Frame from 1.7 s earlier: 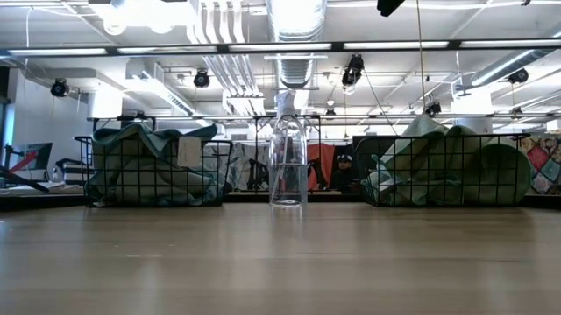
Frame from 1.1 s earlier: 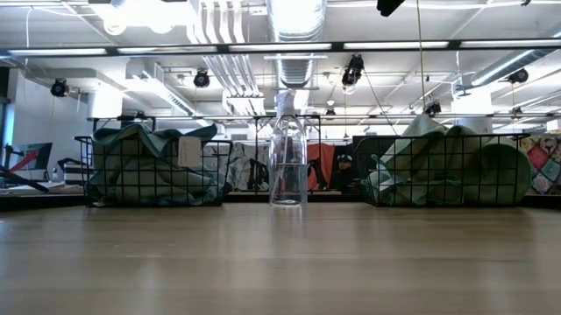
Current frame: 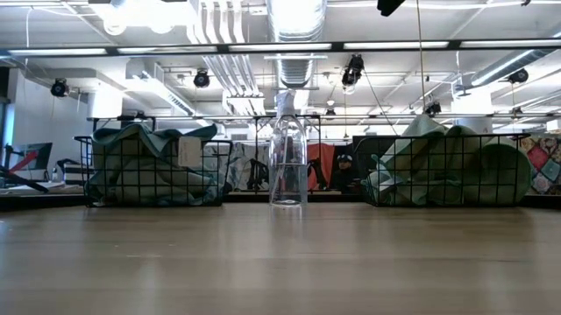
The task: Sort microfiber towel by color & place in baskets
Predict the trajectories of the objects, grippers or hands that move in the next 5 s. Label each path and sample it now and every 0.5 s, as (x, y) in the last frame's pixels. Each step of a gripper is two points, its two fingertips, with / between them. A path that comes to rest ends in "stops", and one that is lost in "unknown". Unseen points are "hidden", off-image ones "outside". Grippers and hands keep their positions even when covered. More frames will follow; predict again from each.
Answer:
light green microfiber towel: hidden hidden hidden (1, 208) (8, 169) (42, 75) (99, 64) (155, 53) (193, 48) (217, 45) (234, 45)
robot's right gripper: (377, 0)/(380, 5) outside/(381, 4) (378, 0)/(380, 5) (378, 0)/(380, 5) (378, 1)/(380, 5) (376, 1)/(378, 5) outside outside outside outside outside

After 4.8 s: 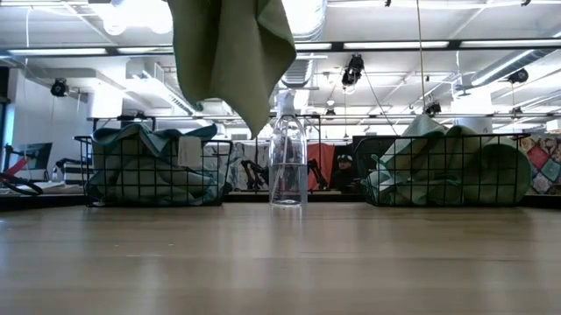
light green microfiber towel: (232, 44) (237, 47) (242, 51) (246, 54) (247, 51) (241, 51) (244, 51) (249, 66) (307, 77) (309, 76) (358, 72)

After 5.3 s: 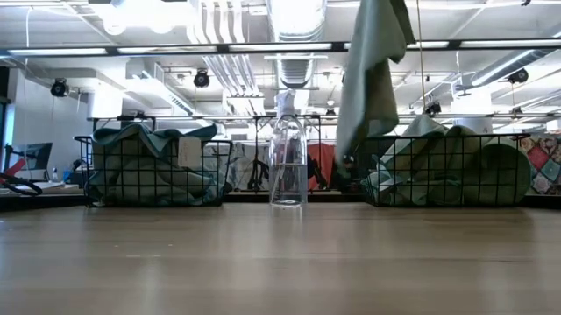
light green microfiber towel: (372, 79) (401, 90) (417, 88) (433, 86) (433, 88) (432, 96) (436, 108) (437, 118) (432, 120) (425, 121) (418, 121)
robot's right gripper: outside outside (427, 2)/(427, 2) outside (433, 1)/outside (417, 19)/(425, 16) (413, 53)/(419, 49) (412, 70)/(417, 65) (390, 88)/(397, 84) (383, 112)/(390, 109) (372, 89)/(380, 88)

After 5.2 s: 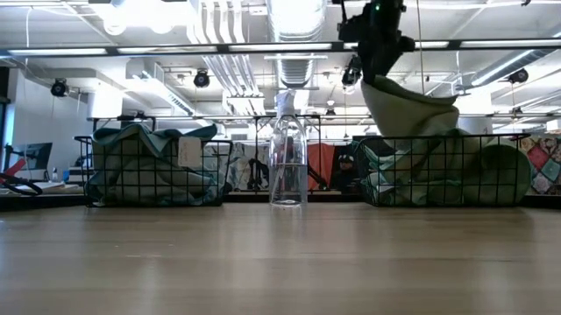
light green microfiber towel: (415, 122) (412, 132) (410, 138) stops
robot's right gripper: (366, 75)/(373, 75) (374, 63)/(381, 62) (340, 1)/(348, 4) outside outside outside outside outside outside outside outside

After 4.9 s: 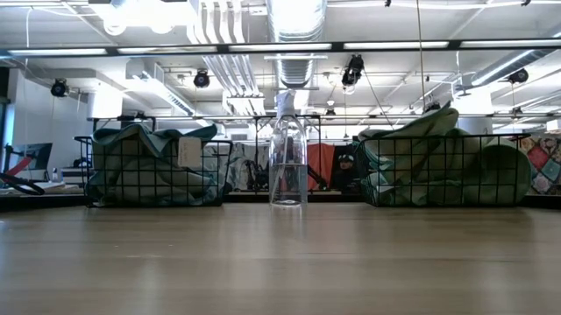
robot's left gripper: outside outside outside outside outside outside outside (63, 23)/(34, 7) (63, 27)/(34, 12) (62, 2)/outside (65, 23)/(36, 12)
robot's right gripper: outside outside outside outside outside outside outside/(455, 12) outside/(451, 16) (468, 0)/(450, 22) (469, 18)/(451, 35) (474, 52)/(456, 68)

